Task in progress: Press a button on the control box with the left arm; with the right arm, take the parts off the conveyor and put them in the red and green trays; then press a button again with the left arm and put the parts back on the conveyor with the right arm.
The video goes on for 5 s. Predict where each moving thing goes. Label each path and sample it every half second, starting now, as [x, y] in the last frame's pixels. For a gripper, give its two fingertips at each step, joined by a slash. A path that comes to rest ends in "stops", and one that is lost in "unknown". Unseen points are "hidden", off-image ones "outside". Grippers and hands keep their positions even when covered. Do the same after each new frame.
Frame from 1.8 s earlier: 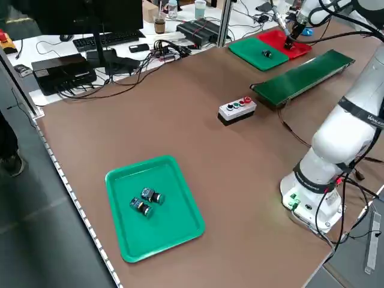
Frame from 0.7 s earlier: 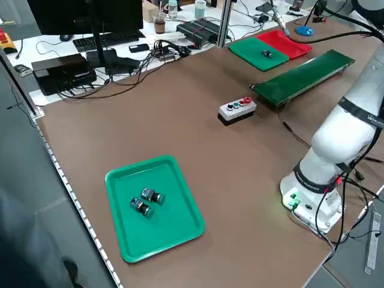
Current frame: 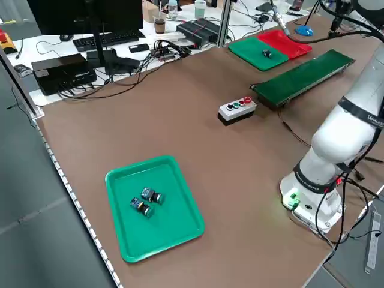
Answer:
black push-button switch part: [334, 35] [332, 43] [330, 50] [331, 53] stops
right gripper: [330, 34]/[332, 37] [328, 42]/[330, 44] [326, 49]/[329, 51] [326, 52]/[330, 54] [325, 51]/[330, 55] [316, 49]/[323, 53] [296, 44]/[305, 47] [276, 39]/[287, 41] [269, 42]/[279, 45] [265, 47]/[273, 51] [263, 50]/[269, 55]

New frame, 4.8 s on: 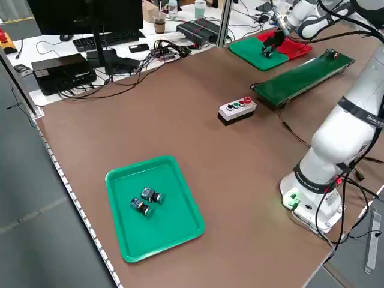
green-capped push-button switch part: [268, 54] [267, 54] [266, 54] [270, 50] [275, 46] [284, 49] [298, 56] [297, 65] [297, 70] stops
right gripper: [263, 50]/[270, 55] [263, 51]/[268, 55] [262, 53]/[266, 56] [266, 49]/[269, 52] [270, 45]/[274, 47] [279, 48]/[283, 50] [292, 56]/[296, 58] [292, 65]/[296, 67] [292, 69]/[296, 72] [292, 64]/[298, 66] [295, 44]/[303, 45]

